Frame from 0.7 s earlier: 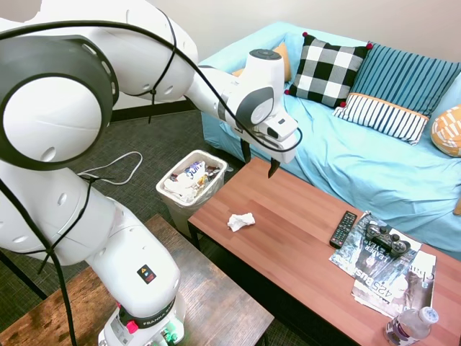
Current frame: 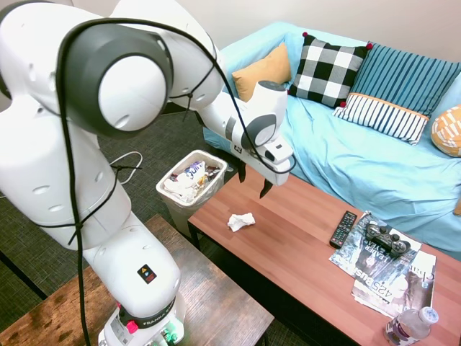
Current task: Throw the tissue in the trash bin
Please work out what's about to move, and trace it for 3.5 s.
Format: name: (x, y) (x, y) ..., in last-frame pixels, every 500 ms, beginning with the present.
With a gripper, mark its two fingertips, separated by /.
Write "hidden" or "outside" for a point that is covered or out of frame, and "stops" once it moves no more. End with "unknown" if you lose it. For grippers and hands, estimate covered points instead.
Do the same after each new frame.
crumpled white tissue: (241, 221) (241, 221) (241, 221) (240, 221) (239, 218) (234, 209) (215, 181) (202, 163)
gripper: (264, 191)/(246, 177) (252, 214)/(238, 200) (250, 228)/(239, 213) (248, 229)/(237, 213) (244, 222)/(238, 213) (241, 211)/(239, 209) (221, 176)/(220, 175) (197, 160)/(197, 159)

